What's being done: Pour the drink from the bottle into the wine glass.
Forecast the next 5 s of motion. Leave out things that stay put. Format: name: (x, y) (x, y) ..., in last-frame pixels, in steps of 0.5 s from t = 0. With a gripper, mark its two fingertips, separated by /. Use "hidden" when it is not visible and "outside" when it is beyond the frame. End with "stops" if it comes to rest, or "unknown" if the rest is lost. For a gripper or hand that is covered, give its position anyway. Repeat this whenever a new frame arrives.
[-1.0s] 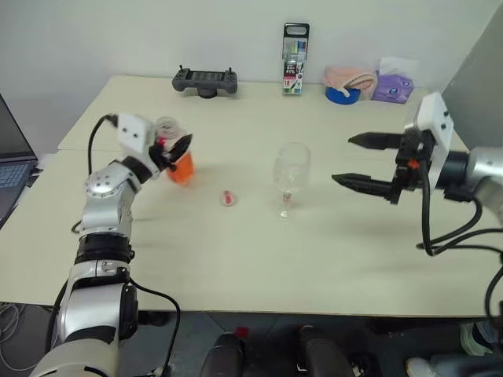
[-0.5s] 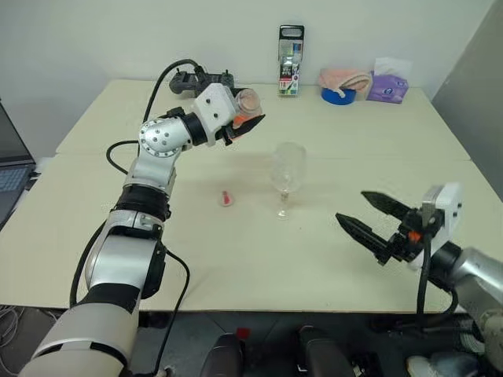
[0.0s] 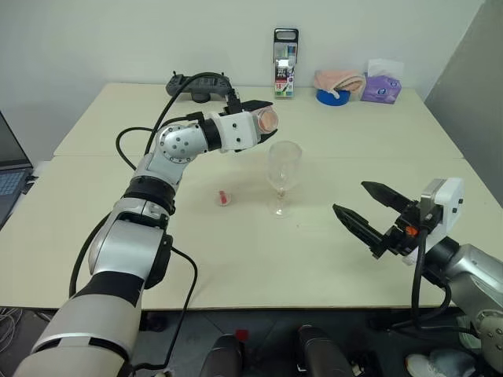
clear bottle of orange drink: (255, 121) (254, 114) (253, 106) (254, 102) (255, 104) (255, 100) (255, 100) (255, 99) (232, 106) (155, 146) (152, 162)
left gripper: (273, 103)/(277, 130) (277, 99)/(277, 124) (281, 95)/(276, 118) (285, 95)/(276, 117) (287, 97)/(277, 119) (287, 95)/(277, 116) (286, 94)/(277, 116) (282, 91)/(277, 114) (238, 86)/(253, 108) (136, 123)/(168, 125) (134, 147)/(168, 147)
right gripper: (361, 183)/(332, 205) (353, 178)/(325, 204) (347, 176)/(320, 204) (342, 173)/(316, 204) (340, 175)/(314, 206) (335, 174)/(309, 207) (334, 170)/(308, 202) (339, 158)/(311, 188) (329, 131)/(301, 165) (288, 118)/(266, 159) (271, 123)/(253, 163)

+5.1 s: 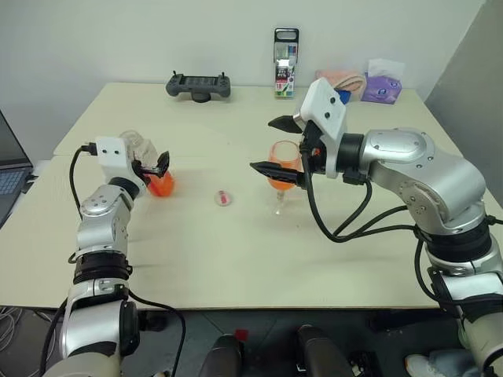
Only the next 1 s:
left gripper: (134, 152)/(167, 152) (128, 145)/(165, 151) (162, 123)/(188, 151)
right gripper: (268, 124)/(250, 164) (280, 118)/(262, 159) (341, 123)/(323, 156)

